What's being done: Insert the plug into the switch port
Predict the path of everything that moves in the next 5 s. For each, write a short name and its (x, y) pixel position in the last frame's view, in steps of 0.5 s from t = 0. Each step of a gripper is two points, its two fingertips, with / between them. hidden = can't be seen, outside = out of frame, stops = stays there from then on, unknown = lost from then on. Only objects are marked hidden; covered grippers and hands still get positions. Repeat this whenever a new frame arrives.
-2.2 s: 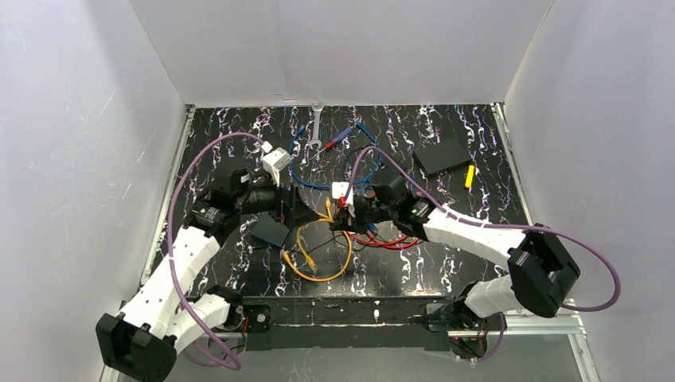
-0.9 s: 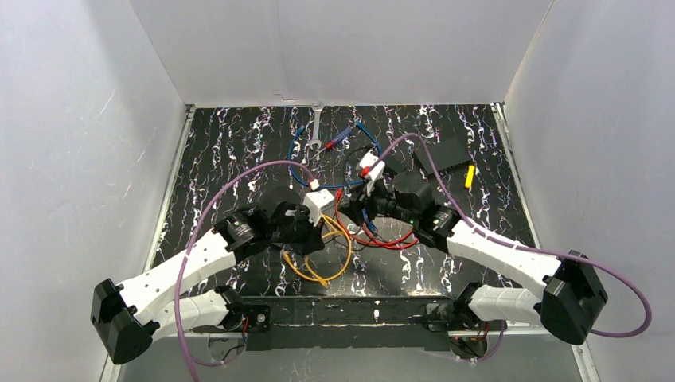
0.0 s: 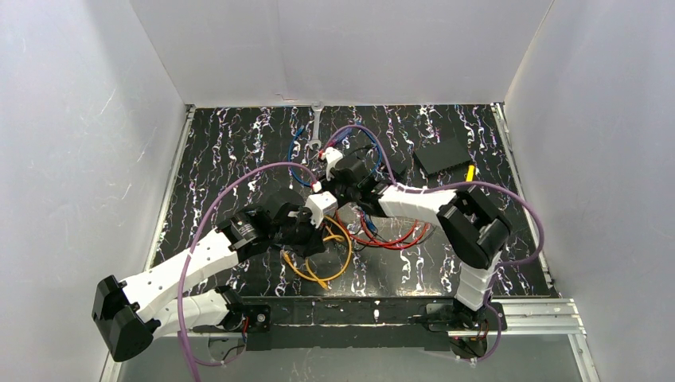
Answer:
yellow ethernet cable: (324, 250) (324, 250) (326, 250) (340, 253) stops
left gripper: (308, 255)/(324, 248) (308, 255)/(324, 248) (308, 256)/(324, 248) (305, 253)/(321, 242) (291, 223)/(300, 210) (282, 210)/(290, 200) (274, 197)/(281, 191) (276, 201)/(287, 196) (276, 205)/(289, 201) (277, 208)/(290, 205) (277, 209)/(292, 206)
right gripper: (327, 207)/(322, 199) (321, 207)/(316, 201) (321, 208)/(316, 202) (321, 211)/(317, 205) (321, 217)/(317, 210) (316, 221)/(313, 213) (311, 226)/(309, 217) stops

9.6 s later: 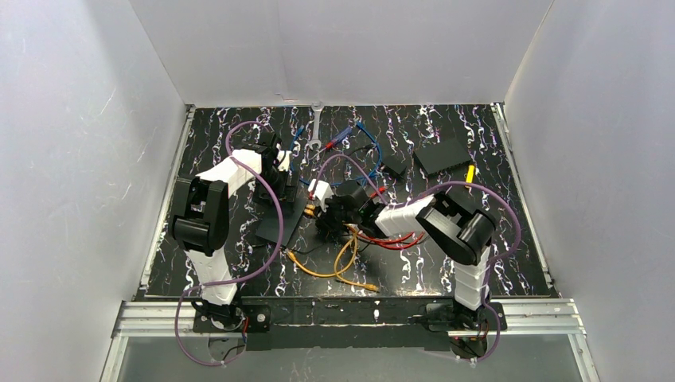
left gripper: (273, 206)/(292, 205) (273, 206)/(292, 205) (274, 206)/(293, 205) (272, 206)/(291, 205) (267, 201)/(282, 200) (274, 193)/(289, 189) (276, 199)/(292, 196) stops
right gripper: (320, 229)/(319, 218) (318, 227)/(317, 217) (317, 227)/(316, 216) (317, 227)/(316, 216) (316, 227)/(315, 216) (316, 227)/(315, 216) (316, 226)/(315, 216) (319, 222)/(317, 212) stops

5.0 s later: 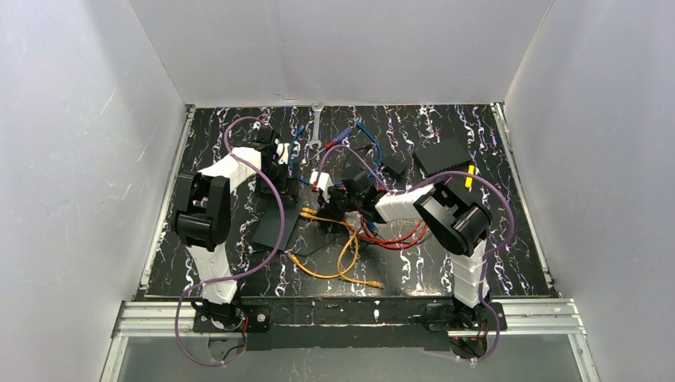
blue ethernet cable: (335, 157) (335, 157) (335, 157) (335, 157) (335, 157) (339, 161) (333, 159) (319, 169) (307, 187) stops
left gripper: (275, 202)/(294, 201) (268, 192)/(276, 174) (261, 183)/(258, 148) (271, 185)/(263, 147) (272, 185)/(265, 147) (273, 185)/(266, 147) (273, 184)/(266, 146) (273, 184)/(266, 146) (274, 185)/(266, 146) (268, 183)/(259, 145) (266, 183)/(256, 145)
right gripper: (322, 219)/(317, 211) (325, 211)/(317, 199) (328, 202)/(317, 187) (318, 199)/(306, 185) (317, 196)/(310, 187) (319, 196)/(314, 190) (333, 183)/(327, 176) (348, 191)/(342, 184) (349, 215)/(344, 208) (327, 215)/(319, 202) (312, 200)/(303, 185)

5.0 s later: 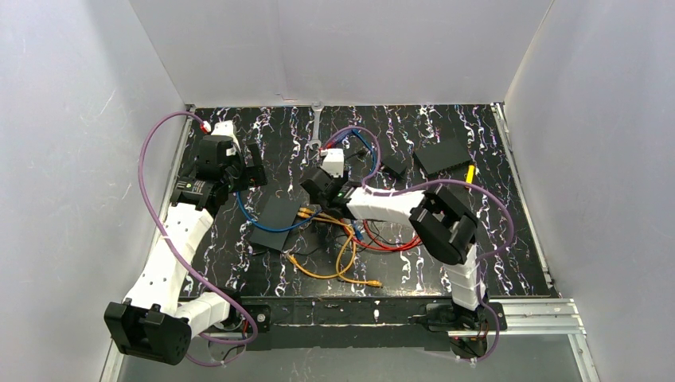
blue ethernet cable: (306, 188) (306, 190) (301, 203) (300, 206) (327, 206) (366, 218) (371, 217) stops
right gripper: (311, 198)/(302, 184) (307, 202)/(298, 190) (300, 197)/(293, 189) (293, 196)/(288, 189) (367, 194)/(363, 187) (412, 214)/(408, 206) (389, 196)/(386, 170) (347, 197)/(342, 168) (331, 202)/(325, 174) (329, 206)/(323, 182) (329, 208)/(324, 187)

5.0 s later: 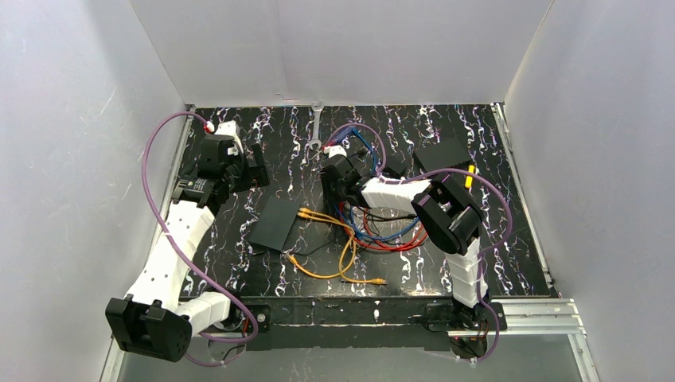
left gripper: (269, 183)/(259, 145) (270, 184)/(262, 146) (272, 185)/(264, 147) (273, 187)/(263, 151) (276, 191)/(263, 157) (278, 194)/(267, 159) (281, 196)/(270, 161) (281, 198)/(271, 162) (282, 200)/(273, 164) stops
right gripper: (329, 208)/(324, 187) (330, 208)/(326, 193) (331, 208)/(327, 198) (324, 215)/(320, 206) (313, 229)/(310, 220) (310, 234)/(307, 225) (308, 240)/(305, 230) stops

